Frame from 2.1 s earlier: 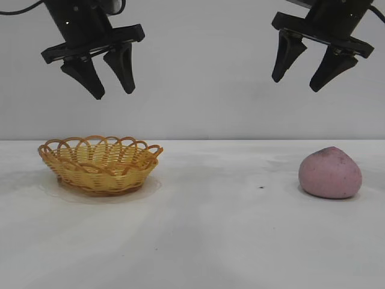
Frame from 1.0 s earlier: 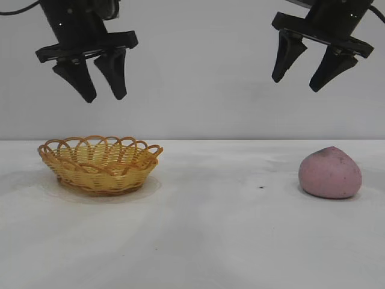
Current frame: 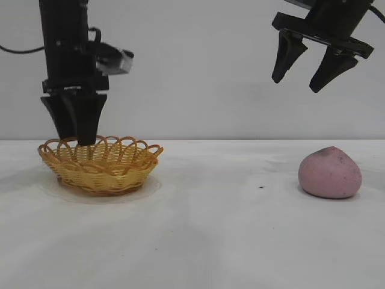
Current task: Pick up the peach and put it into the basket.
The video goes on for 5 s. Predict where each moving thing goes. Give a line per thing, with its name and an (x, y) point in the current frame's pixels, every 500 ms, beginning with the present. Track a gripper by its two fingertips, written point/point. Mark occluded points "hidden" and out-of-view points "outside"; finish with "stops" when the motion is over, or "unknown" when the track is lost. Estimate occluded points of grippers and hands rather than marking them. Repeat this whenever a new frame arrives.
yellow wicker basket: (100, 165) (102, 166) (147, 140) (187, 109) (195, 138) (198, 165) (195, 171) stops
left gripper: (69, 141)/(87, 144) (67, 158)/(73, 161) (92, 129)/(101, 125) (124, 102)/(133, 96) (126, 141)/(136, 134) (128, 173)/(143, 164) (106, 171)/(158, 152) (72, 115)/(123, 110) (9, 99)/(44, 108) (0, 98)/(0, 101) outside

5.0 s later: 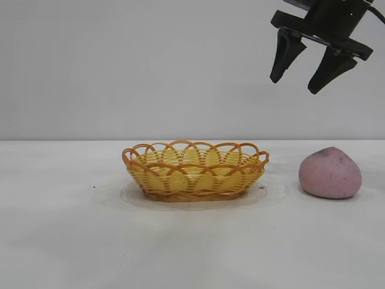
pink peach: (330, 173) (330, 173) (330, 173) (330, 173) (330, 173) (330, 173) (330, 173) (330, 174) (330, 172) (314, 139) (238, 93)
right gripper: (274, 82)/(312, 93) (274, 83)/(313, 95) (275, 85)/(313, 95) (277, 86)/(315, 95) (280, 88)/(317, 97) (288, 94)/(321, 102) (302, 106)/(335, 113) (305, 130)/(338, 131) (315, 161)/(338, 158) (307, 127)/(321, 122) (233, 80)/(247, 75)

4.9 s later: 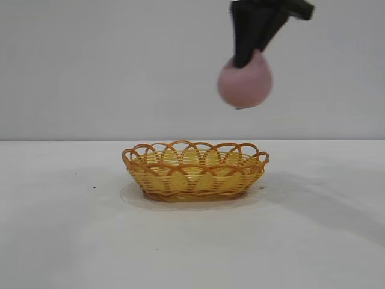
pink peach: (245, 81) (218, 133) (203, 161) stops
right gripper: (239, 67)/(254, 61) (211, 121)/(225, 117) (190, 140)/(224, 141) (254, 120)/(291, 122) (318, 104)/(358, 107) outside outside outside outside outside outside

